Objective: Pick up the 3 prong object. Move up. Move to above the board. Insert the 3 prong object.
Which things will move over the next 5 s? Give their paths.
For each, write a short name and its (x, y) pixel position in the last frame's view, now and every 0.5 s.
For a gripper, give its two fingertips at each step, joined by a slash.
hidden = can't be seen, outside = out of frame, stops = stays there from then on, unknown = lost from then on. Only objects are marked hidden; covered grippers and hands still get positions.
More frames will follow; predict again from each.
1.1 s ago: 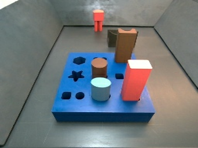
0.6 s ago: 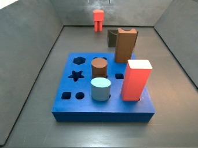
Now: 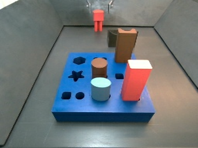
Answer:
red three-prong object: (98, 19) (98, 19) (98, 19) (98, 19) (98, 18) (98, 11) (97, 2) hidden hidden hidden hidden
gripper: (108, 13)/(92, 14) (107, 19)/(92, 19) (104, 19)/(95, 20) (102, 19)/(95, 19) (103, 18)/(96, 19) (103, 9)/(95, 10) outside outside outside outside outside

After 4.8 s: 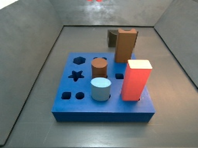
red three-prong object: hidden hidden hidden hidden (99, 17) (100, 33) (103, 38) (104, 41) (99, 42) (99, 49) (99, 55)
blue shape board: (103, 85) (103, 85) (103, 85) (103, 85) (103, 85) (103, 85) (103, 85) (103, 85) (103, 85) (103, 87) (102, 89)
gripper: outside outside outside outside (109, 19)/(95, 16) (104, 41)/(94, 36) (107, 47)/(99, 42) (109, 44)/(102, 40) (101, 46)/(95, 41) (102, 54)/(95, 48) (101, 60)/(95, 54)

